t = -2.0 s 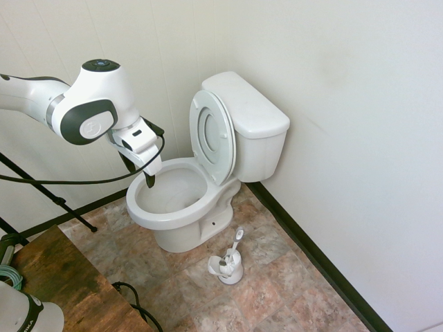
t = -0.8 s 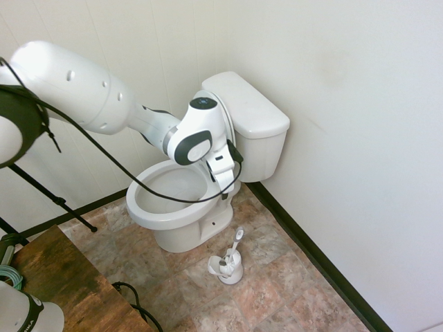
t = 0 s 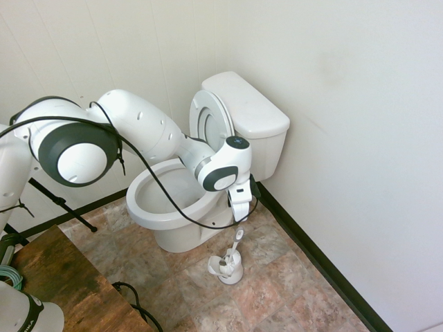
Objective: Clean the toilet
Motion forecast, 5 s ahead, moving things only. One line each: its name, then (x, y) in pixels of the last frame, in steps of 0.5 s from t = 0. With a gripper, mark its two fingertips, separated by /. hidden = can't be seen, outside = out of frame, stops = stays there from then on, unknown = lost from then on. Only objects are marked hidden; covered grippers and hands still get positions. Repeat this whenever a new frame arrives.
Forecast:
white toilet brush: (230, 254) (230, 254) (230, 254) (230, 254) (230, 254) (230, 253) (230, 253) (230, 242) (220, 218) (191, 178) (189, 175)
robot gripper: (237, 223)/(230, 207) (239, 236)/(233, 219) (242, 241)/(235, 224) (242, 241)/(236, 226) (240, 241)/(235, 229) (238, 241)/(235, 232) (236, 240)/(234, 236) (236, 223)/(234, 219) (222, 198)/(219, 194) (186, 156)/(183, 152) (182, 153)/(179, 149)

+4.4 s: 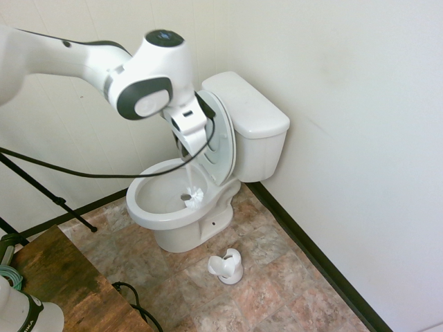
white toilet brush: (191, 179) (189, 176) (188, 172) (187, 173) (180, 174) (170, 179) (169, 192) (183, 192) (192, 179) (191, 172) (196, 169)
robot gripper: (187, 156)/(183, 152) (183, 154)/(180, 150) (179, 151)/(177, 148) (177, 152)/(174, 148) (169, 153)/(166, 149) (159, 159)/(156, 155) (157, 173)/(154, 170) (175, 174)/(172, 171) (184, 160)/(181, 156) (181, 150)/(178, 147) (185, 146)/(183, 142)

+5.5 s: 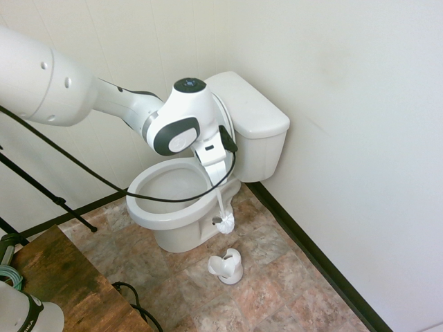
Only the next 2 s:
white toilet brush: (222, 207) (223, 230) (222, 243) (225, 249) (230, 252)
robot gripper: (217, 185)/(215, 181) (223, 209)/(221, 205) (224, 222)/(221, 218) (230, 229)/(228, 225) (237, 238)/(235, 234)

